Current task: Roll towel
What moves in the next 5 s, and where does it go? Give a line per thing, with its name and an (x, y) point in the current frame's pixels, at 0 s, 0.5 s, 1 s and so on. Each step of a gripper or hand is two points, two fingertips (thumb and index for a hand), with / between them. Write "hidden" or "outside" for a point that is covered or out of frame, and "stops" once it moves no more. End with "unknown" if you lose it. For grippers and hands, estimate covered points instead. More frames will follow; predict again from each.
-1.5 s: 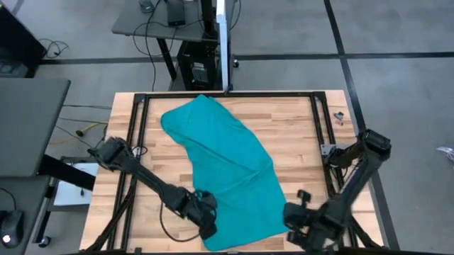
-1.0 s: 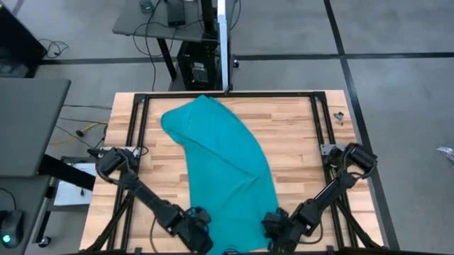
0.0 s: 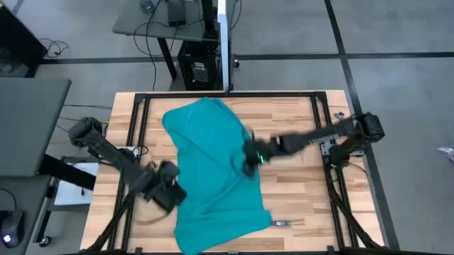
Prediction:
teal towel: (215, 176) (215, 176) (215, 176) (215, 176) (215, 175) (217, 174) (218, 173) (222, 171) stops
hand on the right: outside outside outside outside (242, 251)/(253, 245) (243, 249)/(254, 242) (248, 245)/(258, 238) (261, 237)/(271, 228) outside outside outside
robot's left gripper: (170, 178)/(176, 184) (186, 158)/(191, 163) (188, 151)/(193, 155) (188, 150)/(193, 154) (188, 149)/(193, 153) (188, 149)/(193, 152) (188, 148)/(193, 152) (188, 148)/(193, 152) (193, 145)/(198, 149) (200, 161)/(202, 168) (198, 194)/(201, 200)
robot's right gripper: (242, 164)/(242, 164) (232, 119)/(232, 119) (225, 106)/(225, 106) (225, 107)/(225, 107) (226, 109)/(226, 109) (228, 104)/(228, 104) (230, 106)/(230, 106) (243, 101)/(243, 101) (247, 96)/(247, 96) (258, 153)/(258, 153) (264, 185)/(264, 185)

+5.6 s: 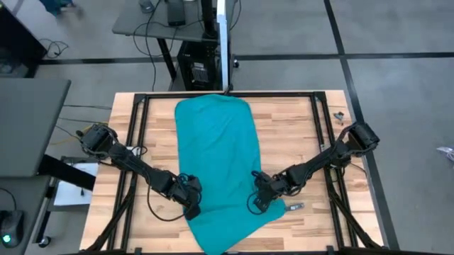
teal towel: (223, 171) (214, 175) (207, 178) stops
robot's left gripper: (191, 198)/(194, 205) (170, 200)/(172, 207) (176, 201)/(178, 207) (193, 158)/(196, 164) (201, 141)/(204, 147) (201, 146)/(204, 151) (201, 146)/(204, 151) (198, 138)/(202, 143) (187, 148)/(190, 152) (197, 154)/(198, 161) (194, 182)/(193, 193)
robot's right gripper: (260, 199)/(260, 199) (256, 205)/(256, 205) (249, 197)/(249, 197) (235, 126)/(235, 126) (231, 112)/(231, 112) (236, 116)/(236, 116) (251, 104)/(251, 104) (245, 114)/(245, 114) (246, 147)/(246, 147) (246, 163)/(246, 162) (264, 199)/(262, 189)

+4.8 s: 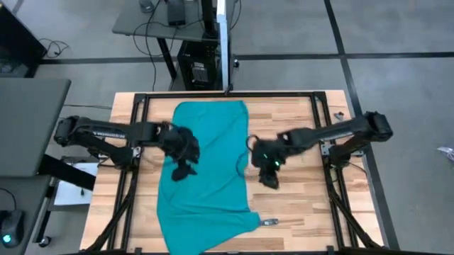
robot's left gripper: (198, 165)/(196, 174) (183, 226)/(182, 238) outside outside (190, 246)/outside (188, 247)/outside (189, 248)/outside (187, 252)/outside outside outside outside
robot's right gripper: (260, 184)/(259, 178) (268, 231)/(264, 219) (257, 248)/(252, 236) (246, 232)/(243, 222) (244, 229)/(242, 218) (248, 229)/(246, 218) (248, 227)/(246, 218) (250, 229)/(248, 222) (251, 227)/(251, 227) (259, 238)/(259, 238) (272, 254)/(272, 254)

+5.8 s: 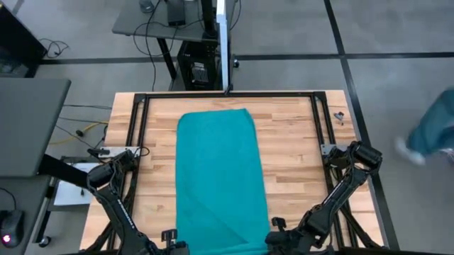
teal towel: (221, 186) (221, 186) (221, 186) (221, 186) (221, 186) (221, 186) (221, 186) (221, 186) (221, 182) (221, 177) (219, 172)
robot's left gripper: outside outside outside outside outside outside outside outside outside (186, 222)/(186, 222) (184, 192)/(184, 192)
robot's right gripper: (270, 254)/(270, 253) outside/(281, 248) outside outside/(261, 250) outside (252, 254)/(255, 249) outside/(257, 254) outside (275, 247)/(275, 247) (276, 232)/(276, 232) (266, 204)/(266, 204)

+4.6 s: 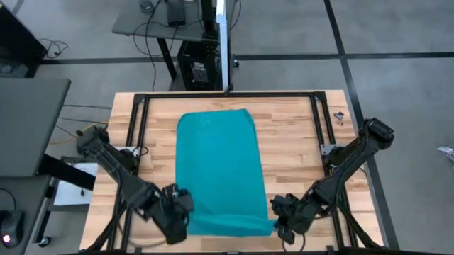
teal towel: (221, 176) (219, 171) (218, 163) (219, 154) (219, 150) (218, 147) stops
robot's left gripper: (186, 217)/(186, 217) (182, 186)/(182, 186) (183, 160)/(183, 160) (181, 138)/(181, 138) (181, 125)/(181, 125) (180, 116)/(180, 116) stops
robot's right gripper: (275, 227)/(275, 227) (263, 196)/(263, 196) (254, 158)/(254, 158) (260, 131)/(260, 131) (254, 120)/(254, 120) (251, 115)/(251, 115) (252, 111)/(252, 111) (251, 108)/(255, 106) (242, 120)/(245, 114) (245, 114)/(246, 111) (250, 118)/(251, 116)

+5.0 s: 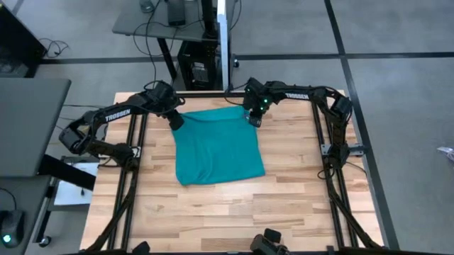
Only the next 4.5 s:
hand on the right: outside outside outside outside outside outside (286, 251)/(301, 248) (289, 249)/(305, 245) (291, 246)/(308, 241) outside
robot's right gripper: (250, 118)/(251, 116) (250, 124)/(252, 116) (252, 125)/(252, 119) (253, 116)/(253, 116) (252, 101)/(252, 101) (254, 100)/(254, 100) (257, 98)/(257, 98) (261, 96)/(261, 96) (261, 94)/(263, 93) (258, 107)/(261, 105)

